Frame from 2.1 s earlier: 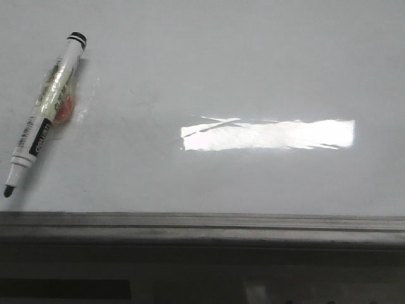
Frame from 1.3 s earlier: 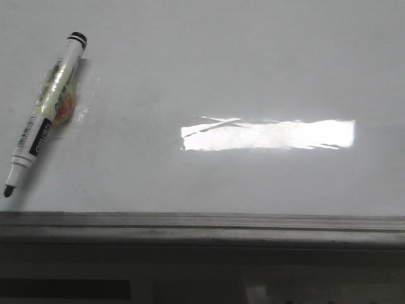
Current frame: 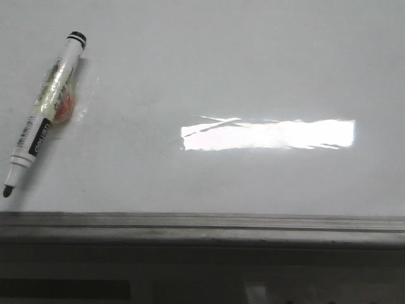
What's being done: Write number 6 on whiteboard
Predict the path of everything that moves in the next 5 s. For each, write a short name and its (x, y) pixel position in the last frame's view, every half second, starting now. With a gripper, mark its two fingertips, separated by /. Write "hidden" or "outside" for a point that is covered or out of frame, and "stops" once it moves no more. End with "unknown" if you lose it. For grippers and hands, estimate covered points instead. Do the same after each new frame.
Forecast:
white marker with taped red magnet: (47, 111) (47, 111) (47, 111) (47, 111) (55, 111) (72, 102) (104, 80) (132, 60) (138, 54) (133, 54) (165, 0)
left gripper: outside outside outside (16, 83)/(0, 108) (49, 112)/(30, 119) (80, 125)/(58, 117) (107, 113)/(86, 97) (130, 103)/(110, 78) (139, 98)/(120, 67) (137, 103)/(116, 71) outside
right gripper: outside outside outside outside outside outside outside (247, 18)/(287, 25) (167, 11)/(219, 22) (147, 9)/(190, 16) outside

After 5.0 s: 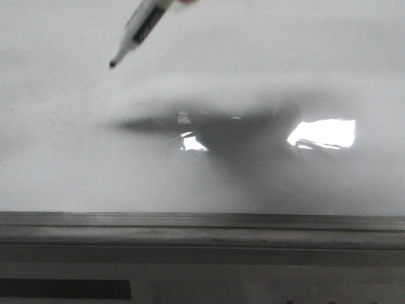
white marker with taped red magnet: (165, 0) (163, 45) (156, 63) (126, 60) (101, 58) (96, 58) (102, 58) (131, 68) (116, 56) (97, 48) (74, 57)
left gripper: outside outside outside (113, 122)/(94, 95) (123, 128)/(110, 106) (126, 129)/(114, 108) (122, 124)/(110, 103) (107, 106)/(94, 93) (106, 116)/(83, 96) (103, 127)/(70, 101) (82, 126)/(54, 116)
right gripper: outside (173, 14)/(199, 24) (162, 26)/(192, 34) (134, 12)/(170, 21) (106, 10)/(148, 21) (100, 9)/(144, 20) (105, 9)/(149, 20) (135, 19)/(174, 29) (124, 9)/(162, 15) (117, 1)/(153, 2) (140, 4)/(167, 2)

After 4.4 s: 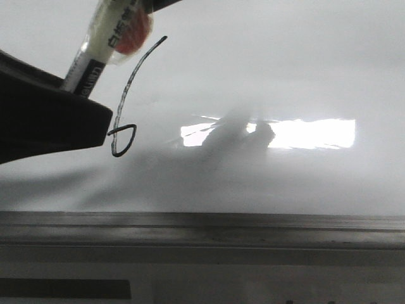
white marker with taped red magnet: (101, 46) (78, 55) (55, 65) (41, 73) (42, 79) (42, 84) stops
left gripper: (108, 127)/(73, 98) (86, 126)/(57, 113) (65, 125)/(41, 127) (53, 118)/(27, 133) (54, 102)/(16, 124) (56, 89)/(8, 117) outside outside outside outside outside
right gripper: (113, 0)/(151, 2) (136, 3)/(164, 2) (159, 6)/(178, 3) (173, 7)/(186, 3) (172, 5)/(186, 1) (171, 4)/(185, 0) outside outside outside outside outside

